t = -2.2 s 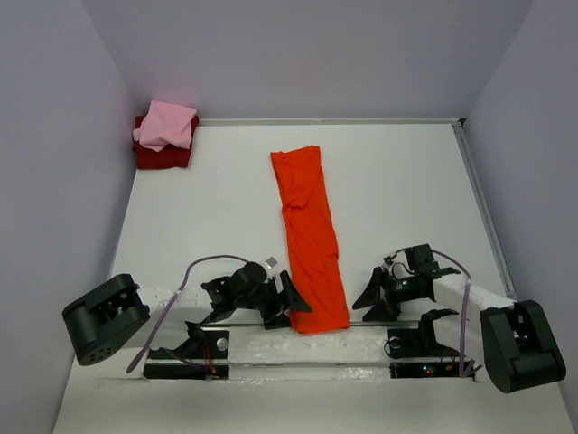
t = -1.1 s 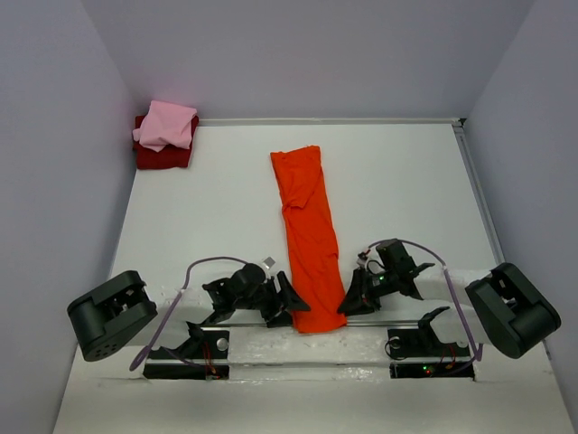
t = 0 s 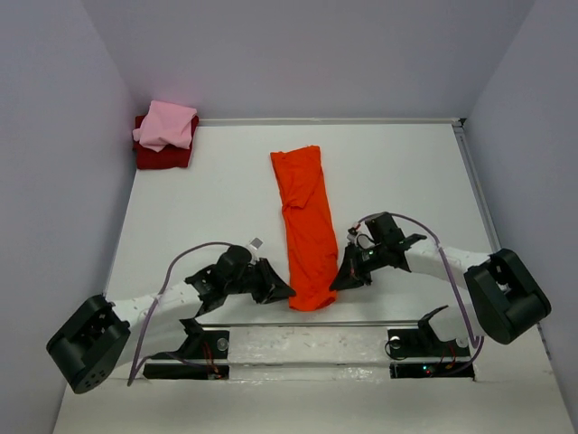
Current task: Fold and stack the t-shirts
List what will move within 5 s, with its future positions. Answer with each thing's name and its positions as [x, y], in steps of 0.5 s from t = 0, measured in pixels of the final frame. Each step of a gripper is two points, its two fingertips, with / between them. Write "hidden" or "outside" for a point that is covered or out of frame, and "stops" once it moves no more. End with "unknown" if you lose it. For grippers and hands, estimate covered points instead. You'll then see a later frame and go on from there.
orange t-shirt: [306, 227] [305, 218] [305, 215] [305, 212] [305, 209] [305, 206] [305, 202] [308, 196] [312, 193] stops
robot's left gripper: [293, 293]/[294, 291] [285, 277]/[286, 276] [284, 250]/[285, 249] [275, 235]/[276, 235] [276, 231]/[277, 230] [275, 231]/[277, 230] [273, 229]/[275, 228] [268, 234]/[270, 232] [268, 234]/[270, 233] [275, 225]/[278, 223] [308, 222]/[311, 220]
robot's right gripper: [329, 289]/[329, 289] [329, 272]/[329, 272] [327, 254]/[327, 254] [327, 238]/[327, 238] [324, 231]/[324, 231] [319, 218]/[319, 218] [319, 207]/[319, 207] [328, 206]/[331, 209] [326, 183]/[339, 196] [342, 212]/[342, 212] [339, 221]/[339, 221]

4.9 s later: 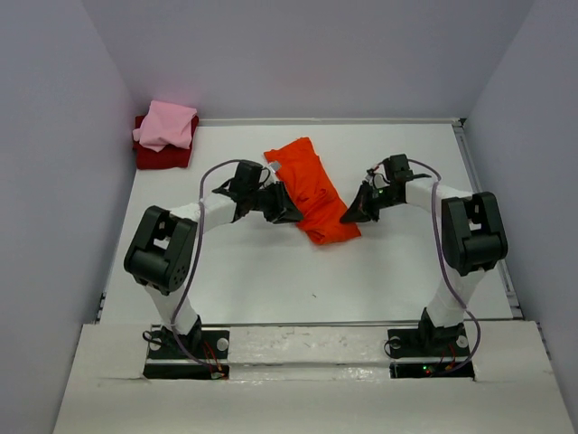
robot's left gripper: [301, 219]/[304, 217] [322, 217]/[325, 215] [280, 196]/[294, 193] [275, 196]/[289, 198] [298, 212]/[310, 217] [298, 212]/[306, 216] [304, 214]/[304, 214] [306, 206]/[306, 206] [307, 200]/[307, 200] stops
robot's right gripper: [340, 220]/[340, 220] [339, 226]/[339, 226] [339, 231]/[339, 231] [338, 232]/[338, 232] [338, 232]/[338, 232] [338, 233]/[338, 233] [338, 233]/[338, 233] [338, 233]/[338, 233] [338, 233]/[338, 233] [335, 224]/[344, 231] [339, 219]/[339, 219]

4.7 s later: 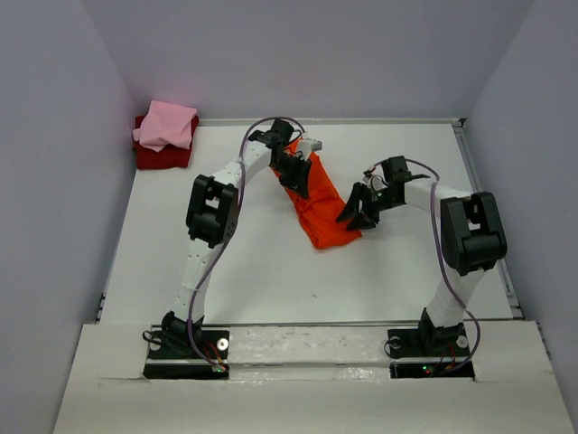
robot's left gripper: [308, 197]/[308, 198] [307, 199]/[308, 200] [305, 201]/[306, 202] [299, 198]/[301, 198] [298, 181]/[300, 181] [315, 181]/[317, 180] [319, 197]/[319, 197] [331, 211]/[331, 211] [331, 209]/[331, 209] [317, 204]/[317, 204] [319, 199]/[319, 199]
robot's right gripper: [336, 221]/[345, 228] [333, 220]/[333, 220] [320, 231]/[320, 231] [317, 241]/[317, 241] [315, 242]/[315, 242] stops

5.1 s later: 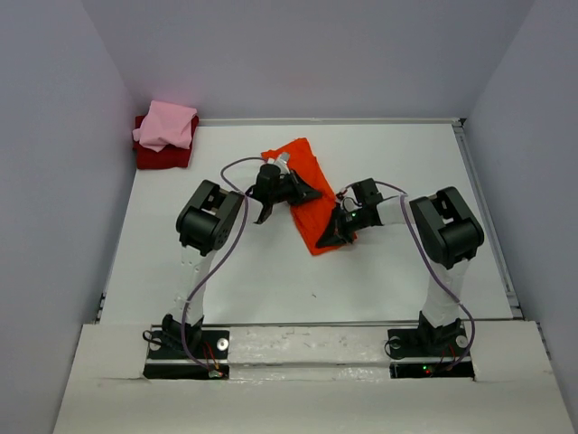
orange t-shirt: [309, 195] [309, 196] [310, 197] [310, 197] [310, 197] [310, 197] [310, 197] [310, 197] [310, 197] [311, 201] [316, 207]
robot's left gripper: [320, 192]/[320, 192] [309, 167]/[309, 167] [306, 179]/[306, 179] [284, 245]/[294, 236] [293, 257]/[302, 246] [310, 254]/[318, 244] [312, 252]/[319, 243] [316, 250]/[322, 242] [320, 248]/[324, 243] [324, 249]/[324, 249] [324, 256]/[324, 256]
robot's right gripper: [316, 247]/[316, 247] [317, 248]/[317, 248] [312, 233]/[319, 238] [332, 194]/[347, 203] [341, 211]/[355, 222] [347, 212]/[359, 224] [345, 219]/[355, 232] [350, 230]/[353, 234] [352, 236]/[352, 236] [353, 237]/[353, 237] [362, 246]/[362, 246]

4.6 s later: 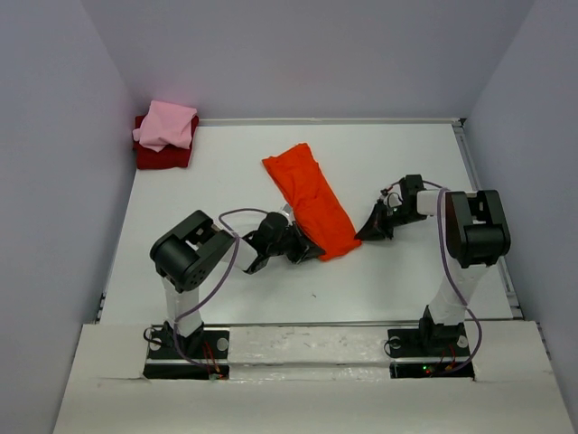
orange t-shirt: [312, 202] [317, 208] [322, 215] [320, 207] [315, 203] [310, 195] [305, 190] [303, 184] [302, 178] [301, 177] [305, 193]
robot's left gripper: [325, 251]/[325, 251] [323, 259]/[323, 259] [323, 257]/[323, 257] [320, 231]/[320, 231] [310, 229]/[310, 229] [305, 215]/[305, 215] [304, 196]/[304, 196] [302, 210]/[302, 210] [301, 182]/[301, 182] [298, 184]/[298, 184] [318, 225]/[318, 225]
robot's right gripper: [355, 238]/[355, 238] [364, 250]/[364, 250] [363, 231]/[363, 231] [360, 211]/[360, 211] [341, 197]/[341, 197] [330, 183]/[330, 183] [328, 175]/[328, 175] [332, 187]/[332, 187] [325, 161]/[325, 161] [327, 178]/[327, 178] [342, 212]/[342, 212]

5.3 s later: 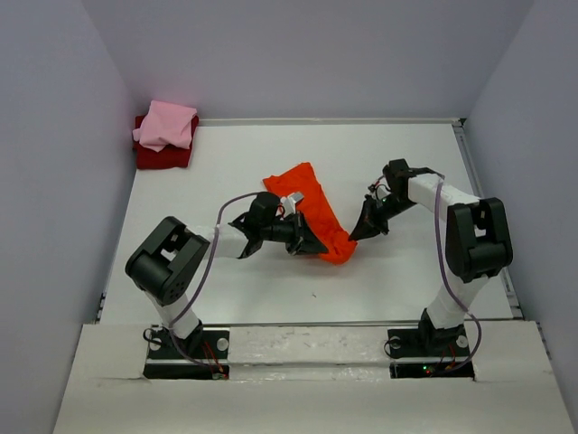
orange t-shirt: [310, 212] [311, 217] [313, 223] [316, 228] [316, 229] [316, 229] [316, 228] [316, 227] [316, 226] stops
robot's left gripper: [327, 249]/[327, 249] [324, 257]/[324, 257] [310, 281]/[316, 277] [308, 263]/[326, 257] [307, 242]/[307, 242] [314, 231]/[314, 231] [319, 217]/[319, 217] [316, 224]/[316, 224] stops
robot's right gripper: [349, 240]/[349, 240] [355, 251]/[355, 251] [358, 258]/[358, 258] [361, 262]/[361, 262] [361, 262]/[361, 262] [360, 262]/[360, 262] [360, 261]/[360, 261] [359, 261]/[359, 261] [358, 252]/[358, 252] [356, 247]/[356, 247] [353, 261]/[374, 274]

